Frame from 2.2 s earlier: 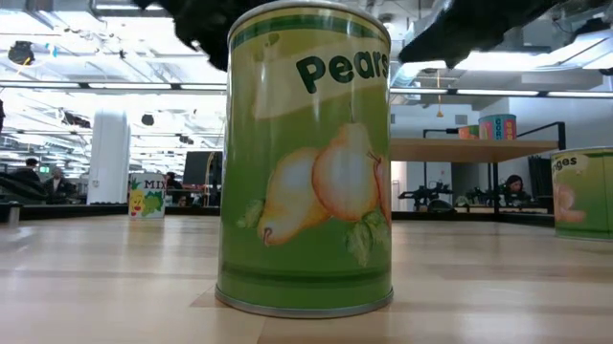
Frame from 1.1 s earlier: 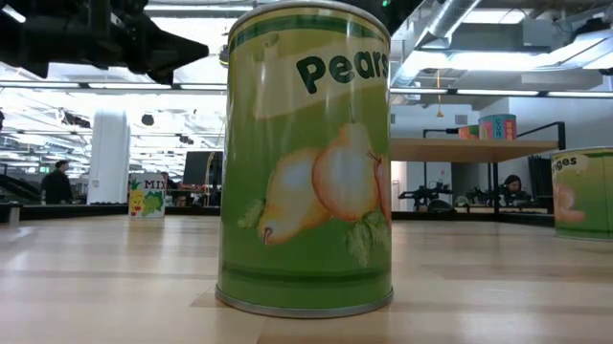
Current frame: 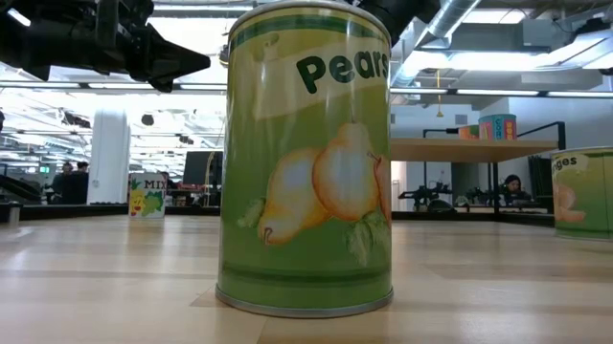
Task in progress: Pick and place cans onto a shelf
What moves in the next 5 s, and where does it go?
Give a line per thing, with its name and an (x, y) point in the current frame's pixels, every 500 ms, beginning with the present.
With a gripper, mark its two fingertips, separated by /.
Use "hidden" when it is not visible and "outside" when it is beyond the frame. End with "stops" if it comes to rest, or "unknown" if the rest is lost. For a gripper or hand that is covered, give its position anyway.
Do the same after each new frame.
yellow-green can: hidden hidden hidden hidden hidden hidden (422, 108) (435, 123) stops
robot's right gripper: (300, 122)/(299, 125) (296, 152)/(293, 152) (291, 154)/(290, 153) (291, 155)/(291, 155) (306, 88)/(306, 89) (380, 31)/(380, 31) (413, 90)/(413, 90) (420, 112)/(420, 112) (419, 110)/(424, 109) (414, 104)/(425, 102) (412, 57)/(416, 57)

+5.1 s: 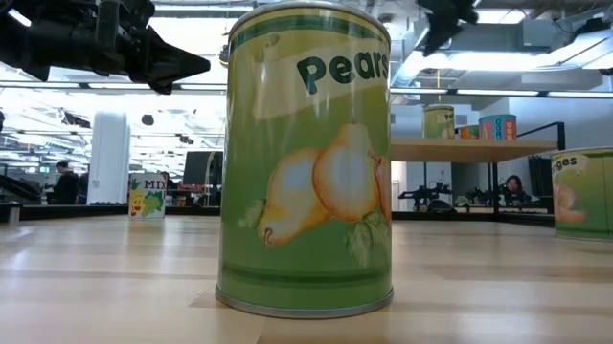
robot's left gripper: (209, 66)/(209, 66) (209, 65)/(209, 64) (208, 71)/(208, 71) (208, 71)/(208, 71) (208, 71)/(208, 71) (208, 73)/(208, 73) (207, 76)/(207, 76) stops
robot's right gripper: (425, 58)/(426, 58) (447, 98)/(448, 98) (402, 79)/(402, 79) (374, 28)/(371, 39) (335, 17)/(334, 56) (317, 27)/(319, 70) (321, 68)/(324, 98) (303, 38)/(313, 90) (307, 57)/(315, 98) (317, 73)/(324, 108) (314, 67)/(320, 99)

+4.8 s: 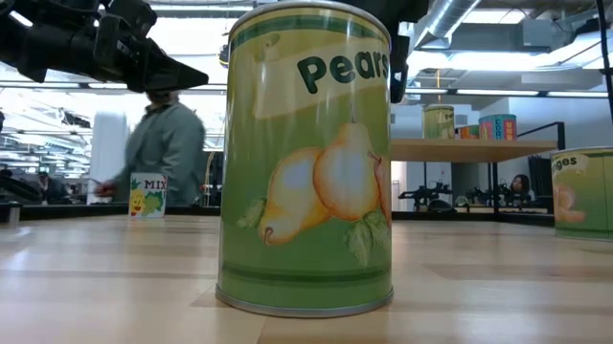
large green pears can: (306, 161) (304, 160) (306, 143) (348, 73) (424, 67) (464, 98) (462, 112) (458, 113) stops
robot's right gripper: (318, 77)/(324, 104) (319, 79)/(327, 119) (311, 96)/(313, 107) (340, 35)/(340, 37) (437, 48)/(438, 48) (470, 76)/(471, 76) (466, 91)/(466, 91) (461, 93)/(465, 94) (452, 77)/(457, 79) (465, 69)/(465, 69) (461, 108)/(461, 108)

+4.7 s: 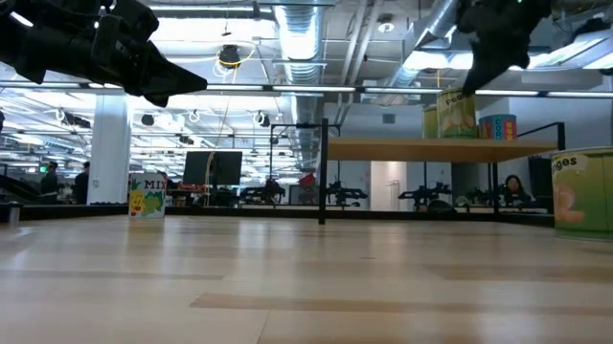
pink and white mixed fruit can: (147, 195) (147, 195) (147, 195) (147, 195) (147, 195) (147, 195) (147, 195) (147, 195) (150, 192) (155, 187) (173, 175)
robot's left gripper: (206, 85)/(206, 85) (205, 86)/(205, 86) (205, 86)/(205, 86) (205, 87)/(205, 87) (204, 91)/(204, 91) (198, 121)/(198, 121) (160, 147)/(160, 150) (153, 169)/(152, 175) (151, 175)/(150, 180) (146, 180)/(145, 182) (163, 156)/(162, 156)
robot's right gripper: (462, 94)/(462, 94) (460, 114)/(460, 114) (459, 114)/(459, 114) (457, 102)/(457, 102) (436, 64)/(436, 64) (424, 36)/(424, 36) stops

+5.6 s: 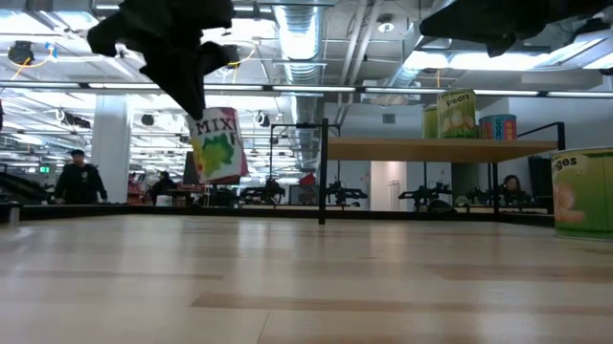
pink and white mixed fruit can: (216, 145) (252, 174) (266, 191) (267, 194) (267, 194) (267, 194) (271, 194) (286, 195) (293, 190) (325, 158) (358, 126)
robot's left gripper: (198, 118)/(198, 118) (240, 148)/(240, 148) (250, 139)/(240, 141) (244, 87)/(235, 86) (226, 64)/(222, 61) (226, 79)/(222, 76) (226, 80)/(222, 76) (229, 80)/(225, 76) (231, 84)/(228, 81) stops
robot's right gripper: (421, 29)/(421, 30) (422, 30)/(422, 31) (423, 27)/(422, 28) (383, 19)/(382, 22) (295, 66)/(297, 72) (274, 142)/(276, 141) (281, 158)/(281, 157) (284, 161)/(284, 160) (285, 163)/(285, 162) (283, 110)/(284, 111) (333, 50)/(333, 50)

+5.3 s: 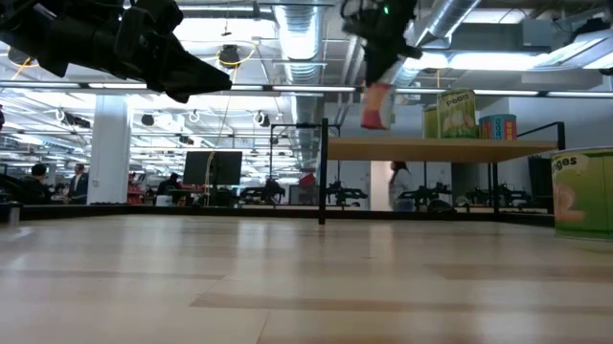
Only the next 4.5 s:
pink and white mixed fruit can: (377, 107) (398, 119) (399, 123) (400, 127) stops
robot's right gripper: (365, 84)/(366, 84) (390, 100)/(391, 101) (386, 111)/(388, 111) (384, 112)/(388, 112) (379, 99)/(387, 100) (364, 32)/(364, 32) (355, 29)/(356, 30) (540, 59)/(540, 60) outside outside

